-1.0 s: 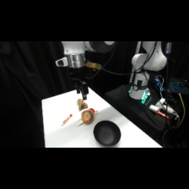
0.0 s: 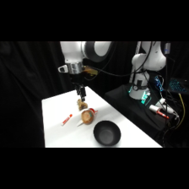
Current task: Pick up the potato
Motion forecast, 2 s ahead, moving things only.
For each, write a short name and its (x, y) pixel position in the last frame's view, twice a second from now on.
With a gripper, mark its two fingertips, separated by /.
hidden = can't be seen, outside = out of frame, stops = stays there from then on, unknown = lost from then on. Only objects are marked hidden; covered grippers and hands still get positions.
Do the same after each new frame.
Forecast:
robot gripper: (83, 101)/(79, 95) (85, 109)/(81, 102) (84, 115)/(81, 109) (86, 120)/(83, 113) (86, 119)/(84, 115)

